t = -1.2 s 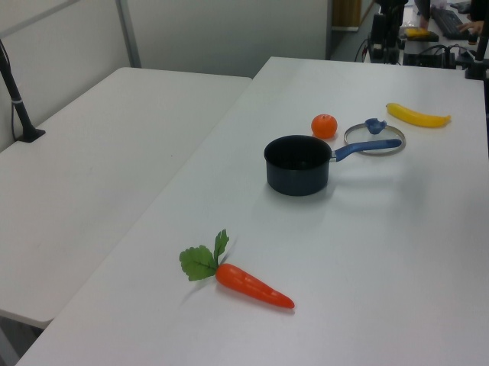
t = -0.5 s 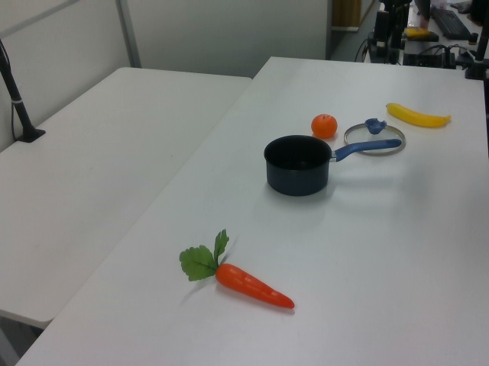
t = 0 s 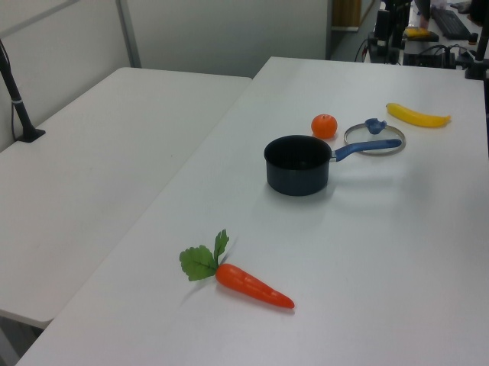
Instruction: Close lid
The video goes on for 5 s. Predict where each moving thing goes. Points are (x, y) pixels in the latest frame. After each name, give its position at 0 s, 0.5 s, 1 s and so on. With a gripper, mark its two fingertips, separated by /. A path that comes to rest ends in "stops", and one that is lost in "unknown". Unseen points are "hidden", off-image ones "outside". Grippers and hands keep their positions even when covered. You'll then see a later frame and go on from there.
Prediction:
glass lid with blue knob: (374, 137) (374, 137) (374, 137) (374, 137) (374, 137) (373, 139) (373, 139) (373, 139) (372, 139) (372, 136) (370, 118)
gripper: (396, 48)/(382, 56) (396, 60)/(381, 69) (396, 91)/(383, 101) (390, 106)/(378, 118) (386, 114)/(374, 126) (378, 121)/(367, 132) (376, 124)/(364, 135) (380, 123)/(368, 134) (379, 124)/(369, 134) (379, 125)/(369, 133) (383, 108)/(372, 115)

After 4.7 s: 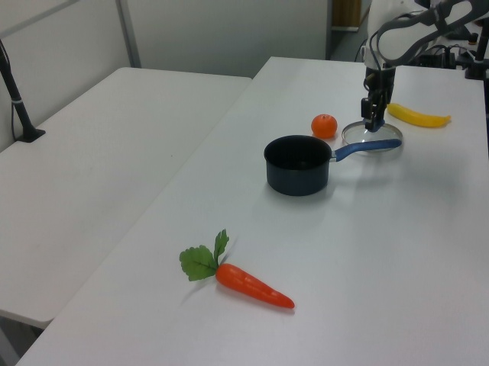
glass lid with blue knob: (372, 135) (369, 108) (354, 96) (318, 117) (303, 141) (298, 147) stops
gripper: (379, 121)/(370, 129) (383, 92)/(372, 99) (362, 77)/(348, 82) (328, 100)/(313, 107) (312, 127)/(297, 135) (307, 132)/(292, 140) (304, 134)/(288, 141) (304, 134)/(289, 141) (305, 135)/(289, 142) (312, 117)/(287, 126) (355, 67)/(337, 75)

